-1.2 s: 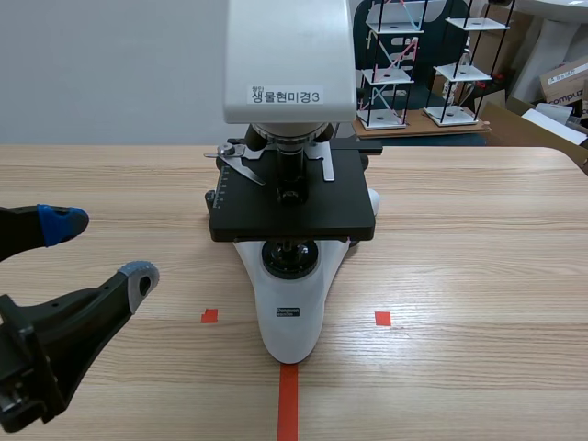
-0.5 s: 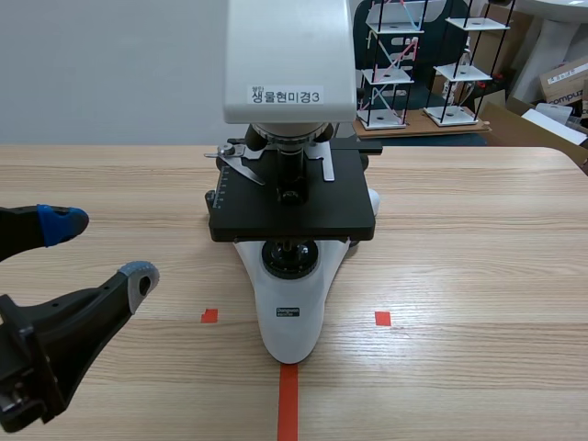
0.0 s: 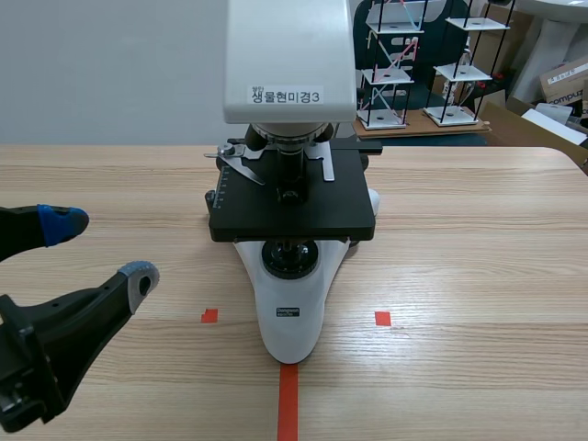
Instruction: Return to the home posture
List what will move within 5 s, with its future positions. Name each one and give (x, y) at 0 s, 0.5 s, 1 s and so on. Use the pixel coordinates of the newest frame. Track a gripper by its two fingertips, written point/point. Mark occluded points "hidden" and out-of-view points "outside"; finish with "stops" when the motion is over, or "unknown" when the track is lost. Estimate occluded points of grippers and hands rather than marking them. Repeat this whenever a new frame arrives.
right gripper: outside outside outside outside (535, 156)/(461, 211) (516, 228)/(442, 304) (517, 220)/(441, 295) stops

